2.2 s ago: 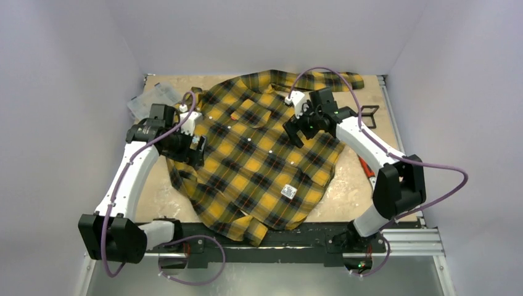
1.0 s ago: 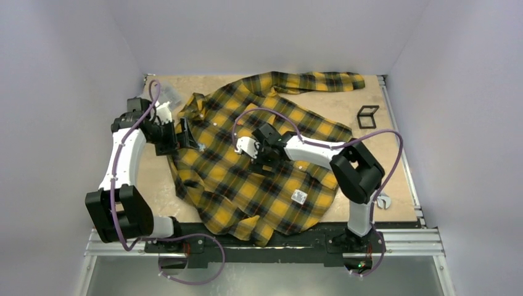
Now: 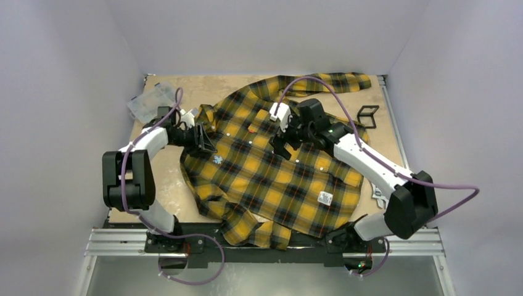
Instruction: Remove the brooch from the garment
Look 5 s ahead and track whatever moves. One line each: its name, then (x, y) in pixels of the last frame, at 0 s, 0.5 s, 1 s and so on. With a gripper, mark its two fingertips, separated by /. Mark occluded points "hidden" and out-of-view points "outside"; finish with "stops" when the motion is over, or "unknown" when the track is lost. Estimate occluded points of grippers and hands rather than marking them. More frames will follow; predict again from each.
small sparkly leaf brooch: (217, 159) (217, 159) (217, 159) (218, 160) (221, 161) (225, 162) (229, 163) (232, 164) (230, 155) (235, 156) (242, 160)
yellow and black plaid shirt: (276, 162) (276, 162) (276, 162) (276, 162) (279, 161) (281, 161) (283, 160) (285, 160) (285, 159) (287, 160) (289, 160)
robot's left gripper: (211, 153)/(216, 151) (213, 158)/(218, 155) (209, 144)/(217, 144) (210, 156)/(219, 155) (216, 153)/(226, 151) (220, 152)/(228, 150) (225, 159)/(231, 157) (231, 161)/(232, 161) (229, 153)/(230, 153) (237, 146)/(238, 146) (241, 154)/(242, 153)
robot's right gripper: (274, 151)/(285, 131) (271, 148)/(282, 128) (269, 152)/(280, 133) (277, 164)/(286, 146) (296, 177)/(303, 157) (308, 175)/(313, 155) (309, 176)/(314, 155) (311, 176)/(316, 156) (296, 158)/(304, 140) (262, 154)/(271, 134) (255, 160)/(261, 141)

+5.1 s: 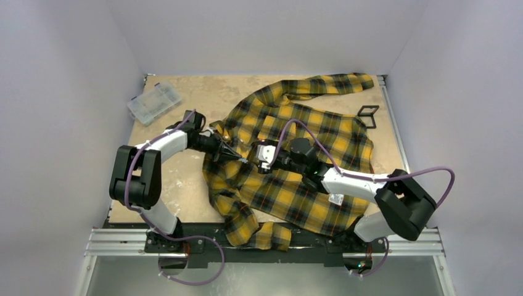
small sparkly leaf brooch: (244, 161) (241, 162) hidden hidden hidden hidden hidden hidden (241, 153) (241, 152) (244, 149)
robot's left gripper: (241, 158)/(241, 157) (239, 161)/(240, 160) (239, 160)/(240, 159) (221, 163)/(230, 140) (218, 156)/(224, 141) (232, 153)/(236, 145) (238, 152)/(240, 147) (241, 151)/(242, 150) (239, 146)/(240, 146) (241, 145)/(242, 145) (244, 143)/(245, 143)
robot's right gripper: (252, 161)/(255, 145) (242, 169)/(243, 158) (243, 163)/(243, 161) (245, 159)/(245, 159) (246, 157)/(246, 157) (246, 153)/(246, 153) (246, 154)/(246, 154) (245, 157)/(246, 153) (257, 154)/(260, 140) (251, 166)/(251, 158) (246, 161)/(246, 156)

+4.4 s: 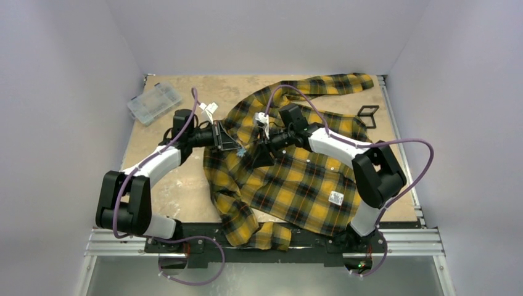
small sparkly leaf brooch: (241, 152) (243, 149) (245, 149) (246, 151) (246, 153) (248, 149) (249, 150) (249, 154) (248, 158) stops
robot's left gripper: (240, 146)/(241, 146) (244, 143)/(244, 143) (245, 142)/(245, 142) (246, 146)/(247, 146) (246, 146)/(247, 146) (241, 144)/(247, 146) (232, 141)/(239, 150) (242, 162)/(242, 177) (247, 161)/(247, 168) (246, 161)/(246, 168) (249, 160)/(249, 163)
robot's right gripper: (252, 166)/(252, 158) (246, 162)/(247, 157) (246, 162)/(246, 156) (251, 160)/(251, 155) (248, 155)/(248, 153) (253, 153)/(253, 153) (254, 154)/(254, 153) (252, 158)/(252, 158) stops

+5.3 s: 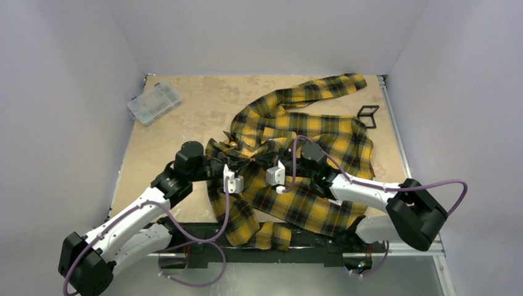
small sparkly leaf brooch: (252, 159) (250, 168) (249, 172) (249, 172) (249, 173) stops
robot's left gripper: (249, 160)/(249, 161) (246, 168)/(246, 169) (245, 173)/(245, 174) stops
robot's right gripper: (251, 158)/(251, 158) (258, 162)/(258, 151) (267, 150)/(268, 146) (257, 163)/(258, 158) (252, 173)/(252, 169) (248, 171)/(248, 168) (246, 170)/(247, 167) (247, 173)/(247, 170) (247, 172)/(247, 171) (249, 171)/(249, 166) (259, 149)/(260, 143)

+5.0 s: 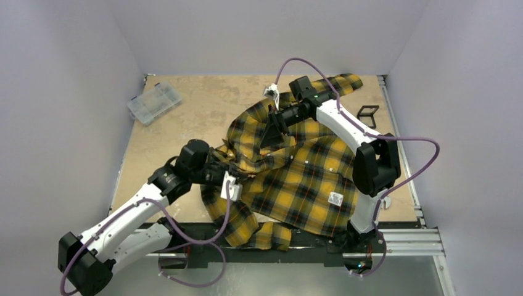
small sparkly leaf brooch: (248, 177) (244, 173) (235, 181) (227, 166) (237, 141) (245, 136) (245, 149) (245, 152) (246, 155) (247, 155) (248, 140)
robot's left gripper: (248, 176)/(247, 177) (244, 170)/(244, 171) (234, 177)/(235, 177) (224, 162)/(224, 163) (238, 138)/(238, 139) (242, 140)/(242, 141) (242, 153)/(242, 153) (242, 156)/(242, 156) (243, 158)/(243, 158) (244, 157)/(244, 157) (241, 150)/(238, 161)
robot's right gripper: (260, 146)/(261, 139) (269, 136)/(272, 131) (274, 134)/(278, 128) (274, 129)/(278, 122) (267, 110)/(270, 107) (255, 119)/(254, 119) (247, 129)/(245, 128) (247, 137)/(245, 136) (245, 147)/(244, 146) (245, 150)/(245, 150) (248, 133)/(248, 133)

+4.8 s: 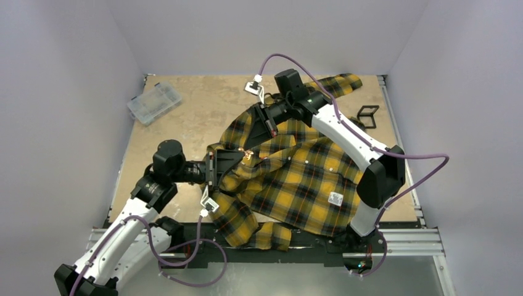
small sparkly leaf brooch: (247, 154) (251, 117) (250, 111) (251, 110) (253, 115) stops
robot's left gripper: (244, 154)/(243, 157) (218, 106)/(228, 139) (231, 112)/(235, 114) (241, 114)/(244, 114) (249, 110)/(252, 111) (251, 110)/(253, 111) (251, 112)/(252, 112) (252, 112)/(253, 112) (251, 113)/(252, 113) (248, 112)/(251, 113) (244, 112)/(246, 113)
robot's right gripper: (244, 147)/(244, 147) (251, 111)/(251, 111) (251, 104)/(251, 104) (253, 104)/(253, 104) (254, 108)/(254, 108) stops

